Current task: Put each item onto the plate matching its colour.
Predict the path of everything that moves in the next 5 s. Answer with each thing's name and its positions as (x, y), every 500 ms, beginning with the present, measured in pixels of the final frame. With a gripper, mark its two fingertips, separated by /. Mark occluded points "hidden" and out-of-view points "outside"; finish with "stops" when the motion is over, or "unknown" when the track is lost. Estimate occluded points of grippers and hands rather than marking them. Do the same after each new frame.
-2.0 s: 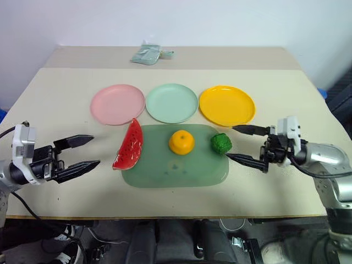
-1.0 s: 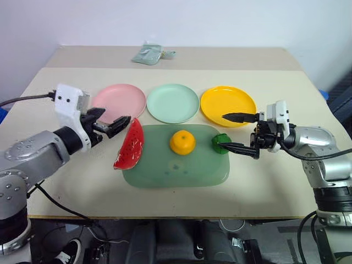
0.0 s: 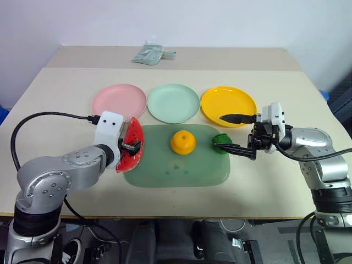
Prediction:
red watermelon slice: (131, 147) (130, 141) (121, 97) (119, 86) (127, 93) stops
left gripper: (119, 142)/(141, 143) (122, 141)/(139, 140) (112, 101)/(127, 99) (112, 90)/(126, 88) (111, 84)/(132, 83) (154, 92)/(168, 113) (175, 113)/(184, 136) (184, 121)/(191, 145) (185, 121)/(192, 144) (169, 121)/(177, 145) (132, 131)/(138, 157)
right gripper: (219, 118)/(214, 144) (222, 116)/(216, 143) (213, 101)/(205, 129) (210, 92)/(198, 118) (210, 92)/(198, 118) (214, 99)/(204, 125) (222, 106)/(213, 132) (220, 109)/(212, 135) (219, 112)/(211, 138) (206, 115)/(199, 141) (176, 121)/(169, 146)

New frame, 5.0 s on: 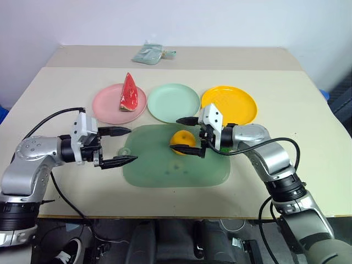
orange: (183, 142) (183, 141) (188, 119) (227, 98) (226, 100) (225, 103) stops
round green vegetable: (222, 144) (222, 144) (222, 144) (219, 142) (219, 142) (219, 142) (219, 142) (219, 142) (202, 132) (180, 119) (159, 107)
left gripper: (132, 131)/(138, 157) (128, 137)/(135, 165) (131, 128)/(139, 156) (141, 114)/(152, 139) (141, 120)/(150, 146) (142, 125)/(149, 153) (141, 132)/(145, 161) (140, 137)/(144, 166) (138, 130)/(145, 156) (134, 122)/(145, 144) (130, 113)/(146, 133)
right gripper: (176, 121)/(169, 146) (180, 130)/(177, 150) (190, 109)/(181, 125) (232, 91)/(217, 101) (226, 99)/(213, 115) (220, 107)/(210, 128) (216, 116)/(208, 140) (216, 129)/(210, 151) (206, 117)/(197, 136) (192, 98)/(180, 114) (179, 79)/(163, 92)

